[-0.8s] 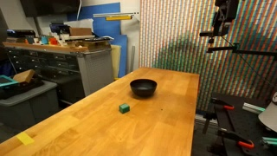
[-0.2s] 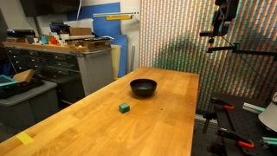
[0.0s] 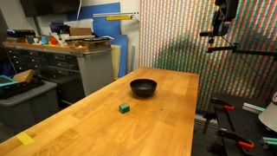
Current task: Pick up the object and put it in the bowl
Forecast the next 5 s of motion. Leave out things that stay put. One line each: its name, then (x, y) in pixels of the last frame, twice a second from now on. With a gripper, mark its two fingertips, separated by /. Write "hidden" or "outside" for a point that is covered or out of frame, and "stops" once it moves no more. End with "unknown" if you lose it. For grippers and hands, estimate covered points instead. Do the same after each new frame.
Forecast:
green cube: (124, 108) (124, 108) (124, 108) (124, 108) (124, 108) (124, 108) (124, 108) (125, 108) (125, 107) (124, 102) (124, 89)
gripper: (214, 35)/(223, 34) (206, 42)/(211, 41) (188, 56)/(185, 60) (168, 70)/(160, 75) (151, 82)/(138, 87) (137, 91)/(124, 97) (132, 100)/(119, 107) (131, 104)/(121, 110) (128, 105)/(122, 109) (128, 102)/(121, 105) (126, 88)/(119, 91)

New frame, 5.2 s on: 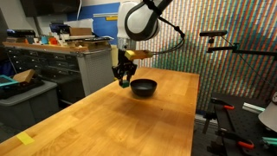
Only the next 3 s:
green cube: (124, 84) (133, 78) (140, 77) (144, 83) (144, 88) stops
gripper: (128, 83)/(121, 85) (135, 75)/(129, 76) (143, 76)/(138, 77) (147, 82)/(142, 83) (149, 82)/(140, 85) (149, 79)/(138, 82) (150, 71)/(139, 74)

